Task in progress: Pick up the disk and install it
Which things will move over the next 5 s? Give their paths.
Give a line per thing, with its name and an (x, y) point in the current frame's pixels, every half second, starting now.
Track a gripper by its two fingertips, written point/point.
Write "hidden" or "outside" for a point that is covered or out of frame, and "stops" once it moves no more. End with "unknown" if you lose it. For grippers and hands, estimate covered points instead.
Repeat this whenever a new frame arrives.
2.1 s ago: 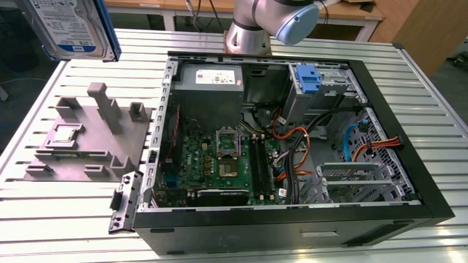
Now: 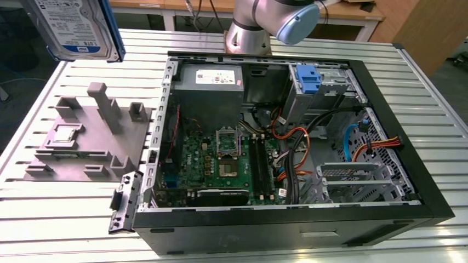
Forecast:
hard disk in blue caddy: (73, 12) (74, 12) (75, 12) (77, 12) (79, 12) (81, 12) (80, 15) (79, 18) (83, 19) (88, 19) (94, 19)
gripper: outside outside outside outside outside outside outside outside outside/(37, 0) outside/(45, 1) outside/(53, 1)

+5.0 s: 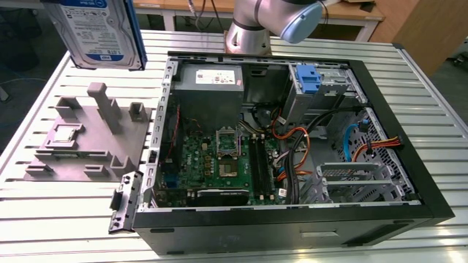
hard disk in blue caddy: (94, 19) (96, 19) (98, 19) (101, 19) (103, 20) (106, 20) (108, 20) (108, 22) (112, 24) (120, 25) (128, 25)
gripper: outside/(53, 1) outside/(57, 1) outside/(59, 1) outside/(60, 1) outside/(63, 2) outside/(69, 2) outside/(71, 2) outside/(70, 4) outside/(68, 8) outside/(76, 9) outside/(90, 9)

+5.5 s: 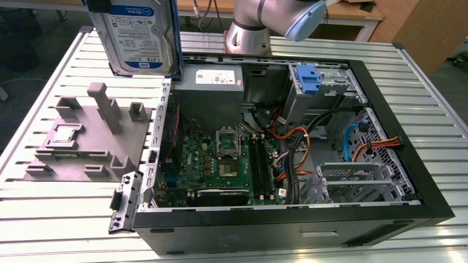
hard disk in blue caddy: (136, 26) (137, 27) (137, 28) (137, 29) (144, 31) (156, 32) (170, 33) (184, 34) (198, 35) (211, 36) (218, 37)
gripper: outside/(102, 10) outside/(104, 10) (109, 0)/(104, 11) (109, 1)/(103, 13) (112, 3)/(106, 15) (128, 5)/(123, 16) (145, 6)/(141, 18) (159, 7)/(155, 19) (174, 9)/(172, 20) (186, 10)/(184, 22) (201, 13)/(200, 24)

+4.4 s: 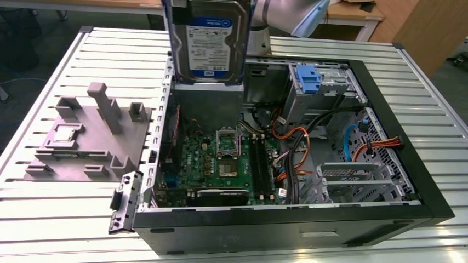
hard disk in blue caddy: (209, 36) (217, 37) (224, 38) (232, 39) (240, 40) (243, 40) (243, 41) (244, 43) (244, 46) (244, 49) (245, 50)
gripper: (184, 10)/(182, 21) (198, 12)/(197, 24) (212, 14)/(211, 26) (219, 16)/(219, 27) (219, 16)/(219, 27) (219, 16)/(219, 27) (219, 16)/(219, 28) (219, 19)/(219, 30) (219, 21)/(219, 33) (219, 24)/(219, 36) (219, 25)/(219, 38)

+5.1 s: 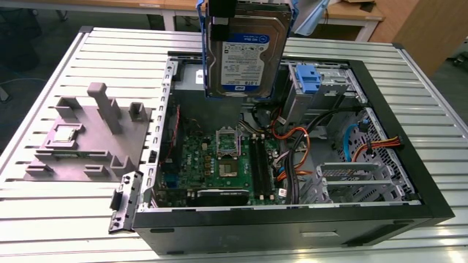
hard disk in blue caddy: (245, 50) (245, 50) (245, 52) (245, 55) (246, 58) (249, 59) (253, 59) (256, 60) (260, 60) stops
gripper: (219, 26)/(219, 38) (219, 26)/(219, 38) (219, 26)/(219, 38) (219, 29)/(219, 41) (219, 33)/(219, 46) (223, 34)/(223, 47) (232, 34)/(233, 47) stops

